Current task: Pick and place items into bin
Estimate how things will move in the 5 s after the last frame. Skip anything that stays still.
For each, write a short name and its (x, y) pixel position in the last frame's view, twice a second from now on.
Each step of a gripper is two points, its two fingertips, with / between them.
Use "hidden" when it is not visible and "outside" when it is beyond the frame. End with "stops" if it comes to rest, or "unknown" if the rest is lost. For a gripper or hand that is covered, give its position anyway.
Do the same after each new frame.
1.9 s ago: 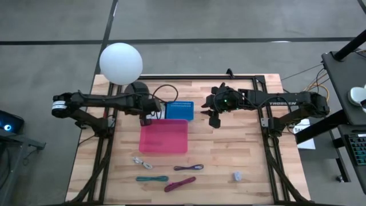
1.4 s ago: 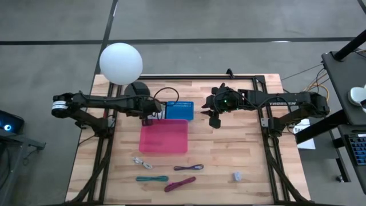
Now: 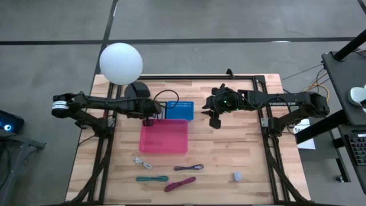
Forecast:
robot's left gripper: (152, 103)/(153, 106) (153, 102)/(154, 108) (156, 104)/(157, 110) (170, 102)/(171, 107) (167, 96)/(169, 101) stops
robot's right gripper: (201, 112)/(202, 109) (201, 112)/(202, 109) (201, 112)/(202, 109) (202, 113)/(202, 109) (208, 113)/(209, 108) (216, 117)/(218, 109) (216, 103)/(219, 96) (216, 97)/(220, 90) stops

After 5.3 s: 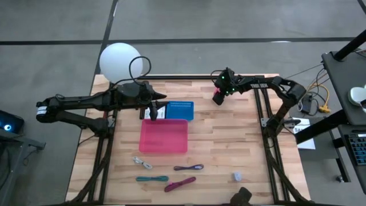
small pink cube: (217, 92) (215, 90) (208, 92) (200, 97) (190, 101) (189, 104) (187, 106) (186, 108) (184, 110) stops
robot's right gripper: (215, 95)/(217, 92) (212, 94)/(215, 92) (207, 94)/(209, 91) (197, 99)/(199, 96) (188, 105)/(189, 101) (186, 110)/(186, 106) (187, 111)/(187, 107) (187, 112)/(187, 107) (187, 112)/(187, 106) (186, 107)/(187, 101) (193, 112)/(195, 107)

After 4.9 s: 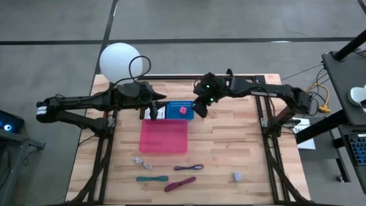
robot's right gripper: (191, 109)/(193, 104) (204, 128)/(207, 124) (219, 151)/(224, 148) (231, 166)/(241, 163) (229, 173)/(238, 170) (228, 179)/(237, 176) (231, 176)/(239, 174) (239, 175)/(248, 174) (240, 175)/(249, 174) (239, 175)/(248, 175) (238, 177)/(246, 176)

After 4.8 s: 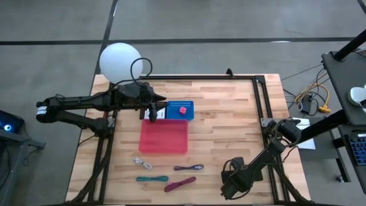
white charger block: hidden hidden hidden (216, 148) (201, 128) (193, 111) (188, 107) (186, 110) (185, 112) (183, 114) (183, 114)
robot's right gripper: (238, 177)/(246, 176) (240, 177)/(244, 177) (230, 172)/(233, 172) (214, 149)/(217, 148) (199, 128)/(202, 126) (190, 112)/(192, 110) (185, 112)/(185, 109) (186, 114)/(186, 111) (186, 115)/(186, 111) (184, 113)/(185, 110) (181, 110)/(182, 107)

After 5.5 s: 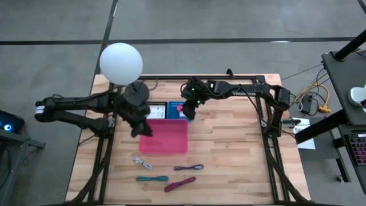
robot's left gripper: (152, 130)/(152, 134) (140, 147)/(139, 151) (142, 154)/(141, 159) (142, 158)/(141, 163) (143, 159)/(141, 164) (143, 159)/(142, 164) (144, 160)/(142, 165) (143, 159)/(142, 164) (146, 162)/(144, 167) stops
robot's right gripper: (181, 110)/(182, 108) (180, 110)/(181, 108) (185, 95)/(185, 92) (193, 91)/(194, 89) (194, 94)/(195, 92) stops

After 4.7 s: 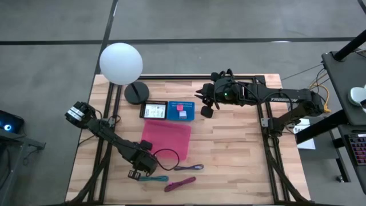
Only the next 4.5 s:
robot's left gripper: (145, 163)/(144, 166) (143, 162)/(142, 165) (139, 159)/(138, 162) (137, 159)/(135, 163) (137, 159)/(135, 164) (137, 162)/(135, 167) (137, 161)/(135, 166) (136, 161)/(134, 165) (136, 161)/(135, 165) (133, 163)/(133, 164)

